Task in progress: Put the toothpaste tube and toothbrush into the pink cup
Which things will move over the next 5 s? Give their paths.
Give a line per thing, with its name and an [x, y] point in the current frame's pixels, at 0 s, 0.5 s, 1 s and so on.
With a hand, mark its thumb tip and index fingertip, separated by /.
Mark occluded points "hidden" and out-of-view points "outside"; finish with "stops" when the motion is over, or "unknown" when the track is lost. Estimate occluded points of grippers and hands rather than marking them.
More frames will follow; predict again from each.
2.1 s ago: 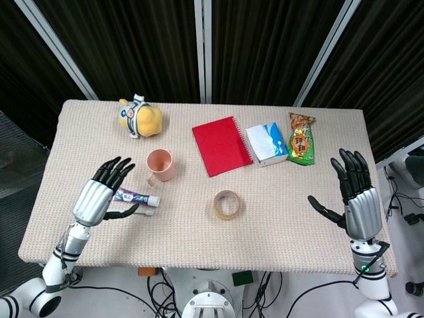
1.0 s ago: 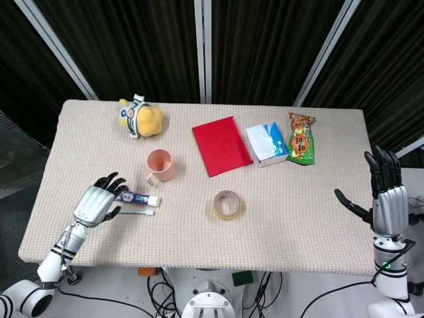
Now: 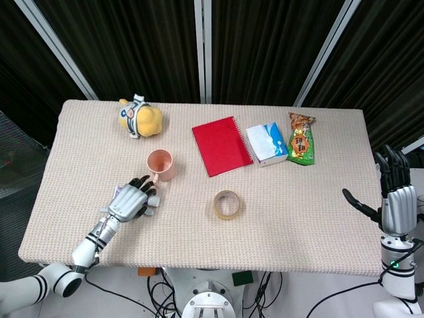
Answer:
purple toothpaste tube: [136, 197] [135, 198] [125, 189] [107, 169] [114, 147] [150, 144] [157, 149] [158, 154] [159, 158] [158, 160] [153, 160]
left robot hand: [146, 207]/[156, 193] [144, 205]/[152, 192] [132, 193]/[134, 182] [108, 172]/[104, 157] [112, 150]/[104, 131] [149, 146]/[141, 129] [156, 151]/[151, 135] [157, 157]/[153, 141] [158, 163]/[154, 146] stops
right robot hand: [343, 189]/[376, 153] [344, 190]/[377, 154] [344, 190]/[377, 155] [347, 190]/[381, 155] [352, 189]/[388, 154] [354, 189]/[389, 154] [354, 189]/[387, 155] [354, 189]/[385, 155] [352, 191]/[382, 155] stops

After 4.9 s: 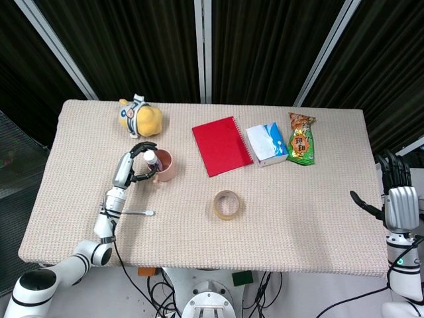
white toothbrush: [127, 211] [127, 211] [127, 211] [127, 211] [127, 211] [127, 211] [127, 212] [126, 209] [122, 189] [131, 157] [145, 138]
left robot hand: [156, 166]/[156, 148] [156, 166]/[150, 149] [135, 160]/[125, 141] [106, 199]/[108, 179] [119, 214]/[123, 200] [122, 214]/[125, 206] [123, 214]/[124, 208] [123, 210]/[122, 205] [122, 192]/[121, 186] [133, 162]/[129, 154] [148, 145]/[142, 136]
right robot hand: [350, 191]/[378, 156] [352, 191]/[380, 156] [354, 189]/[384, 155] [356, 187]/[388, 153] stops

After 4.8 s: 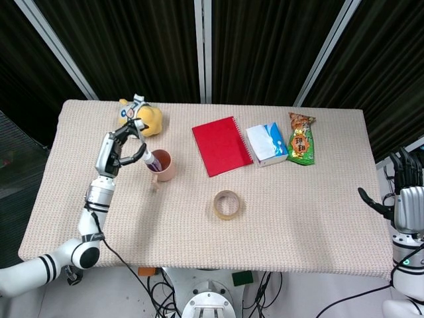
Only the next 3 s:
white toothbrush: [142, 138] [150, 139] [157, 142] [161, 148] [164, 153] [166, 154] [162, 152]
left robot hand: [145, 144]/[138, 134] [152, 146]/[147, 137] [159, 148]/[154, 140] [161, 153]/[158, 144] [159, 155]/[158, 143] [143, 155]/[140, 136] [89, 190]/[81, 160]
right robot hand: [359, 188]/[391, 154] [358, 188]/[390, 153] [357, 188]/[388, 153] [355, 189]/[385, 155] [354, 189]/[384, 155] [355, 189]/[384, 155] [375, 210]/[395, 172]

